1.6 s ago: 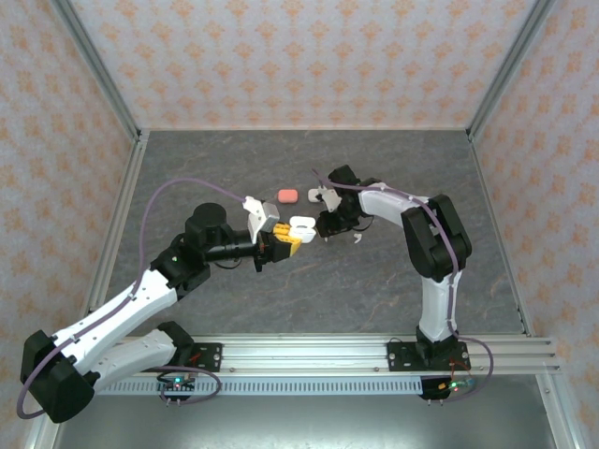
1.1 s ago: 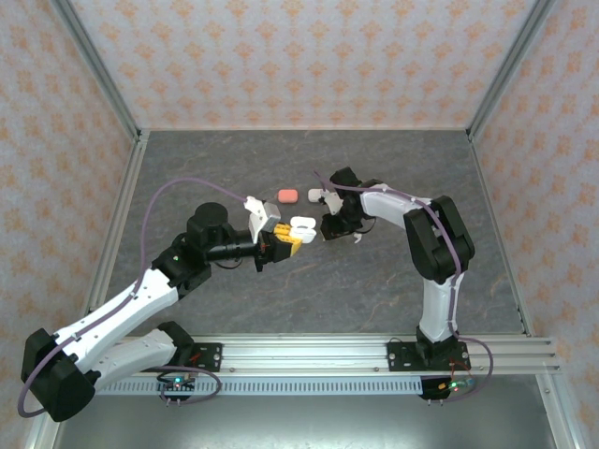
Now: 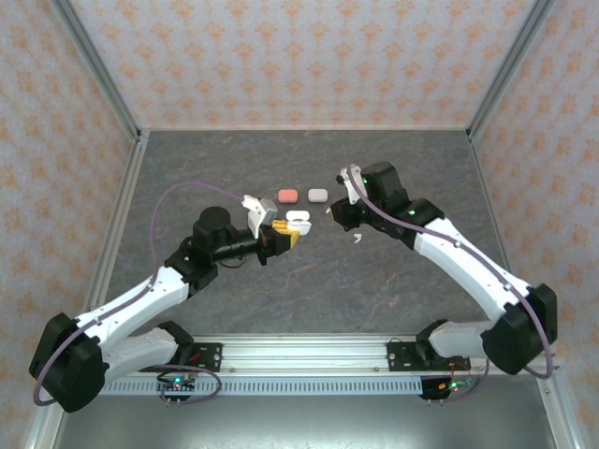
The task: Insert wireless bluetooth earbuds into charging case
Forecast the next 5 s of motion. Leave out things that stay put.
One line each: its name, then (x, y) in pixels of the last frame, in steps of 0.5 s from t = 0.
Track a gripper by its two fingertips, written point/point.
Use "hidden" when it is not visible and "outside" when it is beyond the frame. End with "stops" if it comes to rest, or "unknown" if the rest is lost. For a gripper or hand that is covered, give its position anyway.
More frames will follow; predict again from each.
white charging case: (299, 223) (304, 226) (310, 230) (316, 234) (316, 234) (315, 233) (311, 228) (302, 215) (296, 208) (293, 205) (292, 205)
white earbud: (329, 210) (326, 218) (322, 225) (318, 232) (317, 233) hidden (317, 232) (308, 218) (303, 211) stops
robot's left gripper: (298, 230)/(300, 234) (311, 241)/(312, 244) (315, 241)/(317, 245) (317, 241)/(319, 245) (317, 241)/(319, 245) (316, 241)/(317, 246) (312, 238)/(314, 243) (300, 220)/(302, 225) (294, 215)/(297, 220) stops
robot's right gripper: (328, 210)/(331, 207) (323, 211)/(326, 207) (317, 216)/(319, 212) (315, 228)/(318, 224) (311, 235)/(313, 230) (309, 237)/(315, 224) (315, 217)/(327, 200) (339, 200)/(359, 191) (346, 230)/(362, 226) (346, 237)/(359, 235) (344, 237)/(355, 234)

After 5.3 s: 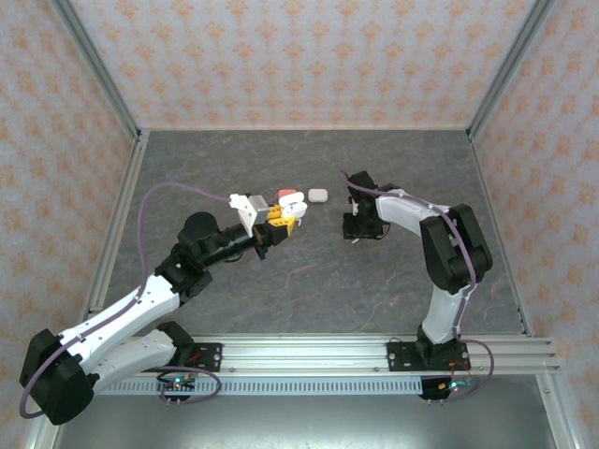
white charging case: (292, 205) (293, 207) (295, 209) (297, 210) (305, 215) stops
white earbud: (299, 209) (300, 210) (301, 212) (303, 213) (311, 220) (313, 224) (313, 224) (314, 224) hidden hidden hidden
white earbud: (356, 239) hidden hidden hidden (315, 210) (308, 214) (308, 217) (307, 219) (305, 221) stops
robot's left gripper: (292, 214)/(295, 218) (292, 213)/(295, 218) (291, 216)/(294, 220) (298, 218)/(300, 222) (305, 223)/(306, 227) stops
robot's right gripper: (344, 237)/(354, 235) (348, 237)/(353, 236) (345, 223)/(349, 220) (333, 211)/(337, 205) (315, 212)/(318, 205) (311, 211)/(314, 205) (311, 217)/(313, 211) (310, 221)/(313, 214) (308, 222)/(312, 212) (305, 225)/(310, 211) (306, 220)/(313, 203)

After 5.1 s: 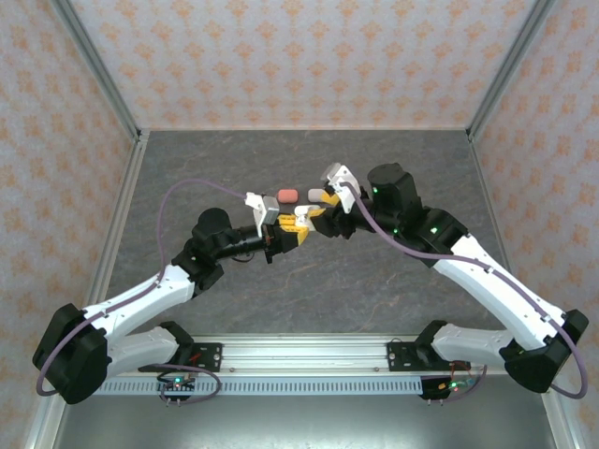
white charging case: (307, 218) (306, 217) (306, 217) (306, 219) (313, 215) (322, 207) (335, 211) (342, 214) (343, 215) (343, 215) hidden
robot's left gripper: (307, 225)/(309, 230) (306, 225)/(307, 230) (306, 226)/(308, 230) (307, 226)/(308, 230) (307, 224)/(309, 229) (323, 211)/(326, 213) (337, 214)/(341, 215) (341, 215)/(350, 215) (332, 202)/(347, 204) (261, 198)/(278, 195) (204, 209)/(223, 201)
robot's right gripper: (307, 219)/(315, 200) (318, 209)/(334, 183) (300, 229)/(306, 204) (302, 231)/(306, 208) (310, 223)/(324, 197) (357, 204)/(390, 197) (360, 210)/(392, 206) (361, 212)/(394, 207) (359, 216)/(391, 211) (312, 222)/(341, 208) (264, 225)/(282, 205)

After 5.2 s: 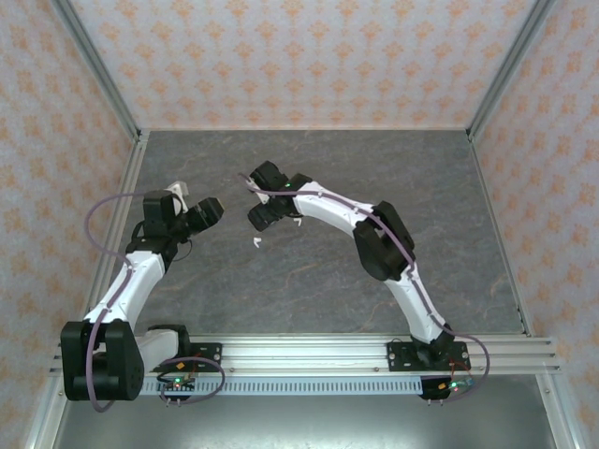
white charging case: hidden hidden hidden hidden (266, 220) (282, 218) (300, 215) (309, 213) stops
robot's left gripper: (202, 212)/(221, 203) (202, 216)/(222, 206) (203, 216)/(222, 206) (204, 216)/(223, 206) (204, 216)/(223, 206) (225, 209)/(240, 205) (284, 212)/(294, 218) (309, 216)/(314, 219) (310, 215)/(315, 217) (311, 215)/(314, 217) (303, 212)/(306, 214)
robot's right gripper: (256, 225)/(272, 206) (253, 228)/(266, 211) (259, 231)/(269, 218) (260, 235)/(271, 220) (265, 233)/(271, 224) (283, 229)/(290, 219) (304, 231)/(311, 219) (306, 230)/(313, 217) (309, 228)/(316, 216) (308, 231)/(318, 214) (316, 227)/(332, 201)

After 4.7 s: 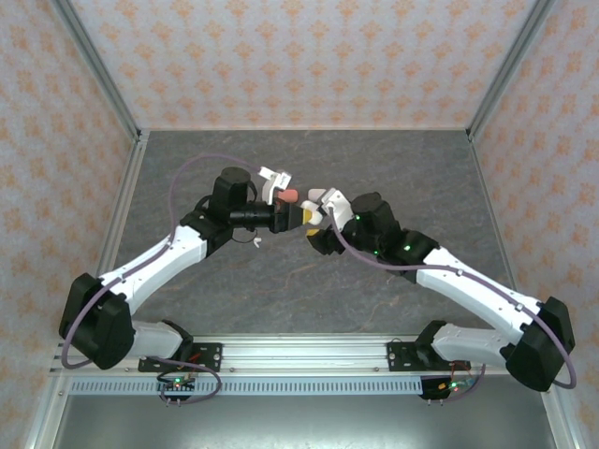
white charging case: (312, 212) (306, 210) (303, 209) (303, 208) (296, 211) (282, 215) (278, 217) (278, 218) stops
robot's left gripper: (310, 213)/(312, 215) (302, 214)/(304, 217) (300, 211)/(302, 214) (302, 213)/(304, 216) (296, 216)/(299, 220) (275, 220)/(277, 225) stops
robot's right gripper: (307, 236)/(321, 212) (312, 223)/(326, 201) (308, 218)/(320, 202) (310, 204)/(323, 189) (317, 200)/(330, 188) (290, 213)/(301, 208) (247, 238)/(255, 232) (242, 241)/(248, 236) (246, 245)/(251, 239) (250, 247)/(254, 242) (261, 252)/(263, 249)

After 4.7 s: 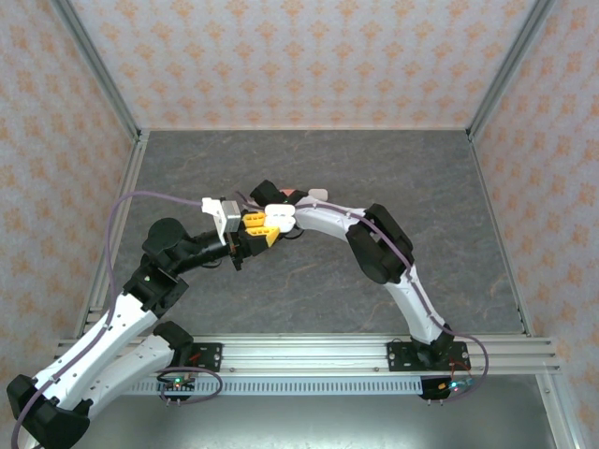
white charging case: (280, 218) (285, 219) (289, 220) (293, 221) (295, 221) (297, 222) (297, 221) (297, 221) (294, 222) (286, 221) (285, 220)
white earbud: hidden hidden hidden (313, 202) (304, 208) (296, 215) (291, 220) (291, 223) (289, 224) (281, 223) (279, 223)
robot's left gripper: (275, 223)/(277, 229) (275, 224)/(277, 229) (280, 224)/(282, 229) (292, 226)/(294, 230) (295, 226)/(297, 230) (295, 226)/(297, 230) (295, 225)/(297, 229) (295, 226)/(297, 230) (291, 227)/(293, 231) (281, 225)/(283, 230) (280, 225)/(283, 230)
robot's right gripper: (253, 248)/(256, 244) (269, 245)/(272, 242) (307, 208)/(311, 206) (310, 200)/(315, 196) (294, 209)/(297, 205) (287, 216)/(290, 211) (288, 219)/(291, 215) (287, 222)/(294, 213) (323, 187)/(336, 179) (310, 213)/(322, 209) (288, 220)/(300, 214)

